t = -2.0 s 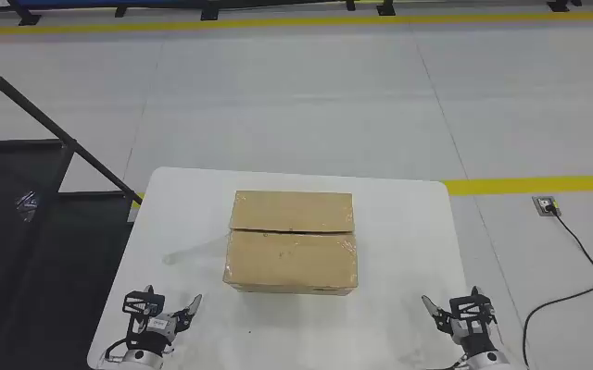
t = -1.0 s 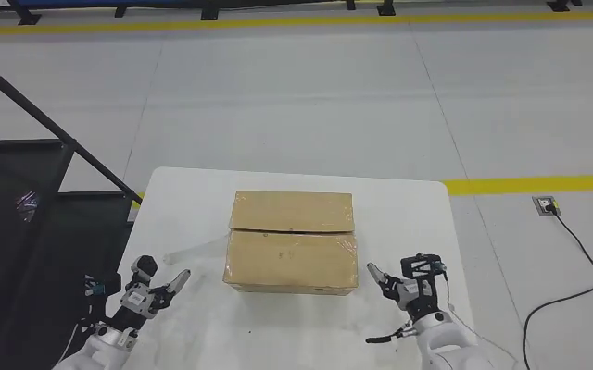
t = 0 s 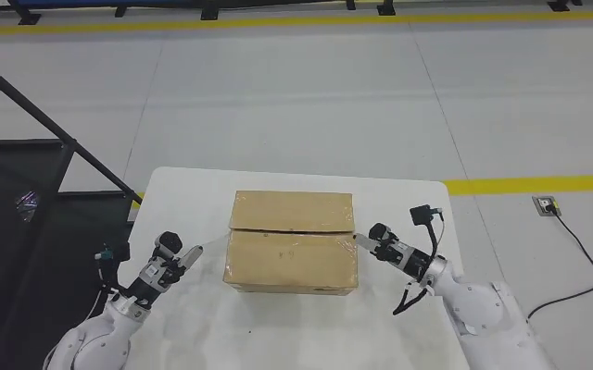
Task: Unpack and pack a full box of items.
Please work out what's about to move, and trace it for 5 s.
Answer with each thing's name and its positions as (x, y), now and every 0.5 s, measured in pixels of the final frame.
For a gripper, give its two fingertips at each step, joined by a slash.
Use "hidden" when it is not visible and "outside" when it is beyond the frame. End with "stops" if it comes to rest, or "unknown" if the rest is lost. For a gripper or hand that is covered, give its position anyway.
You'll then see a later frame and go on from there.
cardboard box: (291, 242) (291, 242) (291, 246) (291, 253) (291, 260) (291, 263) (291, 261) (292, 247) stops
robot's left gripper: (172, 234)/(202, 249) (181, 234)/(210, 250) (183, 231)/(208, 250) (222, 265)/(235, 309) (237, 291)/(245, 342) (239, 290)/(247, 341) (245, 286)/(256, 335) (248, 286)/(260, 333) (248, 287)/(262, 332) (237, 274)/(251, 320) (192, 266)/(209, 299)
robot's right gripper: (354, 238)/(373, 231) (353, 241)/(356, 233) (368, 298)/(350, 264) (340, 343)/(344, 302) (348, 250)/(349, 256) (346, 248)/(346, 257) (338, 212)/(340, 235) (328, 162)/(337, 185) (314, 148)/(337, 171) (301, 154)/(314, 174) (270, 213)/(292, 227)

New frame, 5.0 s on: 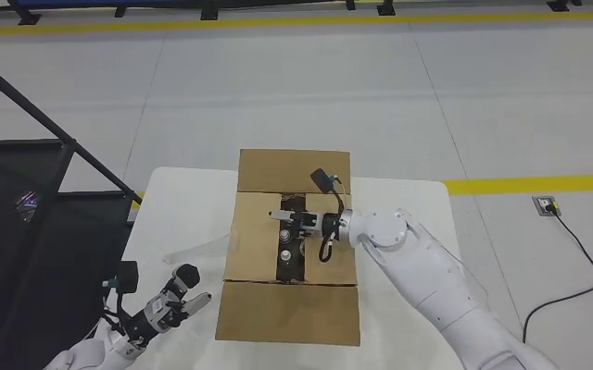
robot's left gripper: (192, 266)/(209, 299) (196, 270)/(211, 304) (207, 272)/(225, 308) (205, 253)/(246, 280) (186, 248)/(232, 261) (142, 260)/(185, 260) (149, 268)/(189, 264) (139, 251)/(180, 252) (194, 228)/(232, 260) (279, 231)/(312, 259) (288, 243)/(316, 257)
robot's right gripper: (270, 213)/(292, 227) (260, 210)/(281, 231) (263, 196)/(272, 222) (241, 196)/(251, 221) (235, 211)/(242, 232) (262, 234)/(271, 230) (284, 230)/(288, 225) (289, 245)/(292, 231) (335, 238)/(332, 225) (388, 242)/(379, 230) (390, 231)/(382, 223)

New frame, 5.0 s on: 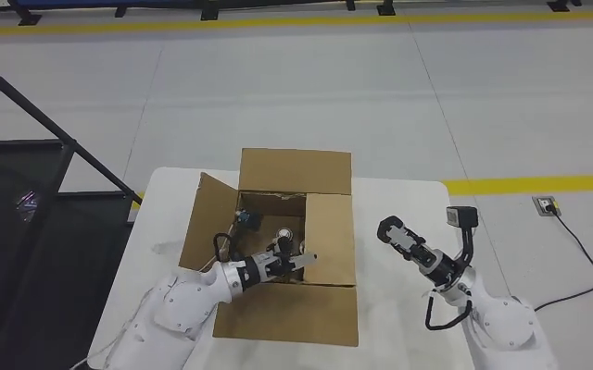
robot's left gripper: (288, 243)/(316, 257) (310, 251)/(334, 253) (315, 245)/(339, 248) (316, 253)/(340, 254) (318, 251)/(340, 255) (322, 244)/(347, 251) (341, 235)/(372, 243) (367, 235)/(400, 243) (375, 243)/(415, 252) (368, 219)/(404, 228) (237, 212)/(252, 220)
robot's right gripper: (390, 231)/(382, 223) (404, 234)/(394, 229) (404, 235)/(394, 232) (377, 218)/(376, 229) (359, 222)/(359, 233) (401, 217)/(387, 222) (466, 233)/(436, 226) (486, 229)/(459, 224) (501, 229)/(469, 226) (470, 229)/(453, 218) (333, 242)/(365, 208)

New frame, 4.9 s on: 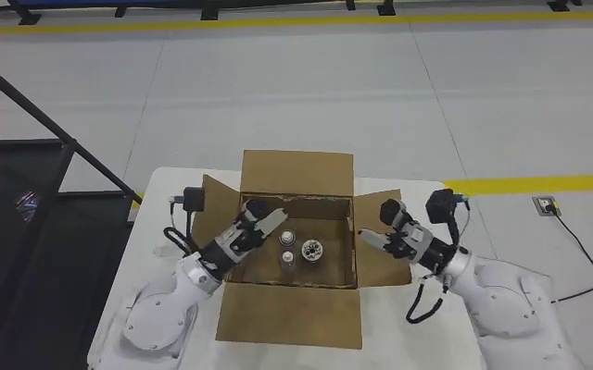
clear bottle with white cap: (288, 264) (288, 264) (287, 264) (288, 261) (323, 208) (374, 217) (424, 225) (434, 227) stops
robot's left gripper: (265, 203)/(286, 213) (181, 245)/(178, 250) (180, 246)/(174, 250) (180, 242)/(173, 246) (196, 232)/(193, 236) (199, 230)/(196, 233) (199, 230)/(196, 233) (199, 230)/(196, 233) (195, 233)/(193, 235) (171, 245)/(161, 248) (171, 245)/(161, 248)
robot's right gripper: (360, 235)/(385, 205) (279, 268)/(315, 228) (270, 274)/(300, 242) (278, 256)/(286, 248) (320, 204)/(331, 197) (440, 185)/(453, 186) (433, 219)/(444, 221) (426, 202)/(473, 211) (320, 206)/(375, 179) (262, 262)/(301, 228) (270, 251)/(303, 226)

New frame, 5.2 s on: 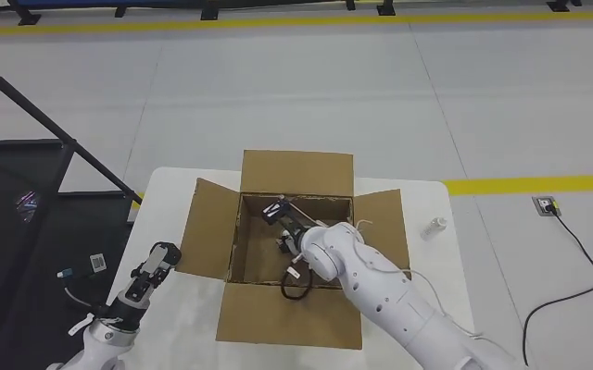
small spray can: (287, 240) (359, 239) (431, 238) (444, 254) (437, 258) stops
metal cylinder with holes: hidden hidden (312, 251) (312, 251) (312, 251) (312, 251) (312, 251) (312, 250) (310, 246) (327, 252) (370, 271)
robot's right gripper: (276, 243)/(294, 229) (295, 215)/(308, 207) (434, 219)/(452, 221) (448, 249)/(463, 252) (430, 252)/(455, 258) (417, 208)/(476, 217) (275, 258)/(321, 231) (291, 258)/(334, 239) (302, 248)/(317, 242) (311, 242)/(329, 234) (415, 247)/(431, 247)

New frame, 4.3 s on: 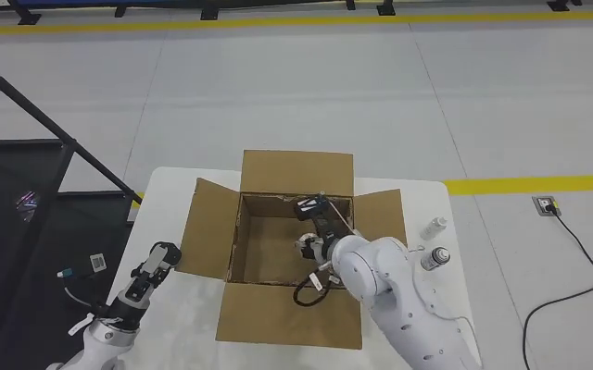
cardboard box: (294, 247) (294, 247) (294, 247) (294, 247) (294, 247) (294, 247) (292, 247) (283, 246) (273, 244) stops
metal cylinder with holes: (309, 244) (353, 264) (396, 283) (430, 299) stops
robot's right gripper: (299, 243)/(315, 237) (368, 233)/(387, 229) (443, 280)/(458, 284) (432, 293)/(444, 301) (419, 289)/(449, 305) (430, 244)/(470, 252) (366, 224)/(409, 229) (351, 228)/(391, 231) (351, 231)/(395, 229) (403, 280)/(455, 282) (416, 295)/(470, 309)

